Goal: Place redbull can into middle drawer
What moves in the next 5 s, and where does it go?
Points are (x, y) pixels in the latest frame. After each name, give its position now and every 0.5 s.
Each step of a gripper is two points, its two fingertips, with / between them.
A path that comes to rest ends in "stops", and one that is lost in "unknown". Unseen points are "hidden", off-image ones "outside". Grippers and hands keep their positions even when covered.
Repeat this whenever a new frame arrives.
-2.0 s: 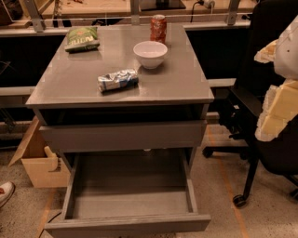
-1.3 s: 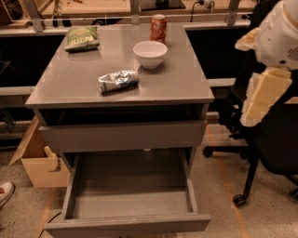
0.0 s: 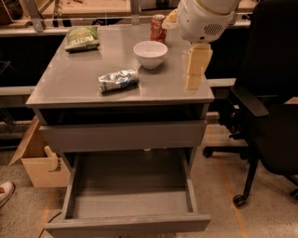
silver and blue Red Bull can: (118, 80) (118, 80) (118, 80) (118, 80) (118, 80) (120, 83) (118, 81) (130, 71) (142, 68) (149, 81) (155, 95)
robot gripper: (191, 88)/(163, 25) (166, 91)/(134, 44) (147, 93)/(115, 53) (134, 95)/(103, 59) (126, 97)/(100, 66) (124, 97)/(105, 74) (119, 90)/(109, 76) (130, 83)/(120, 66) (141, 81)/(133, 63) (147, 92)/(139, 74) (152, 107)/(146, 89)

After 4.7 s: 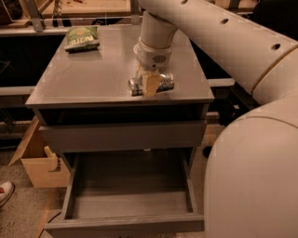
silver and blue Red Bull can: (151, 85) (157, 100) (163, 116) (161, 134) (157, 141) (156, 154) (154, 169) (151, 180) (147, 184) (144, 188) (142, 191)
robot gripper: (149, 96)/(142, 78) (153, 112)/(148, 94) (158, 129)/(154, 111) (155, 147)/(152, 127) (150, 153)/(149, 133) (149, 165)/(149, 146) (147, 179)/(148, 161) (145, 189)/(146, 172) (142, 192)/(143, 176) (138, 197)/(140, 180) (136, 200)/(139, 183)

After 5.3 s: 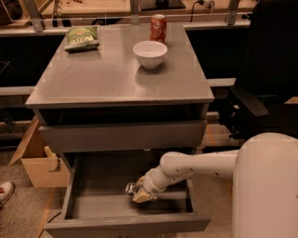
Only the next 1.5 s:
silver and blue Red Bull can: (142, 192) (141, 194) (138, 197) (135, 199)
robot gripper: (136, 201)/(138, 184) (135, 203)/(138, 185) (136, 209)/(138, 182) (137, 213)/(139, 178)

